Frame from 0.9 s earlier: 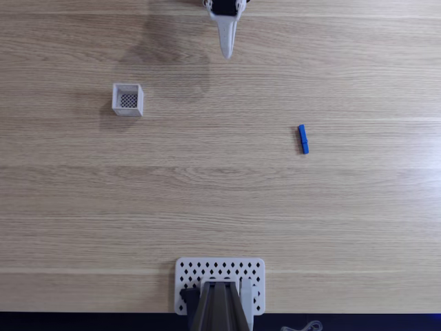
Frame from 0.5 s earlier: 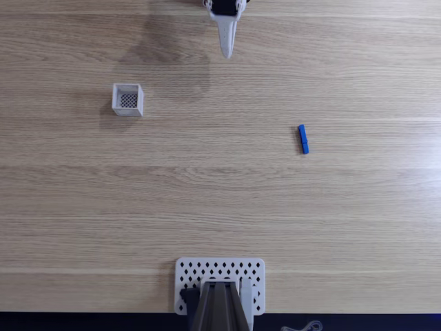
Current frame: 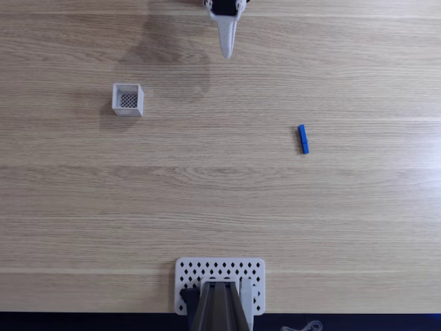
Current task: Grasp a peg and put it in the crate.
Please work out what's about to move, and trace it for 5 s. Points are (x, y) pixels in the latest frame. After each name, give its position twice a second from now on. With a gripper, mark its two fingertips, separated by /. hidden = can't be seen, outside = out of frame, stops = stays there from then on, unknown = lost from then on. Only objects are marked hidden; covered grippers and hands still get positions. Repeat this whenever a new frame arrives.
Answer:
blue clothes peg: (303, 139) (303, 139) (303, 139) (303, 139) (303, 139) (303, 139) (303, 139) (303, 139) (303, 139) (291, 145) (227, 133)
gripper: (229, 58)/(229, 58) (229, 58)/(229, 58) (228, 57)/(228, 57) (235, 64)/(235, 64) (259, 83)/(259, 83) (291, 108)/(291, 108) (305, 130)/(324, 124) (291, 140)/(311, 135) (288, 139)/(307, 135) (288, 139)/(290, 139) (230, 128)/(233, 128)

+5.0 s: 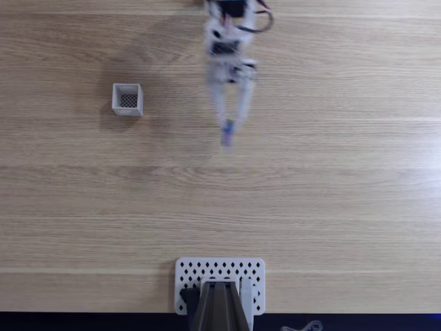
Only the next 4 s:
blue clothes peg: (227, 133) (146, 105) (116, 94) (120, 94) (124, 96) stops
gripper: (230, 128)/(233, 128) (124, 91)/(126, 92) (123, 91)/(125, 92) (127, 92)/(129, 94) (128, 94)/(139, 101) (137, 95)/(137, 95) (206, 70)/(206, 70) (234, 57)/(234, 57) (231, 62)/(231, 62)

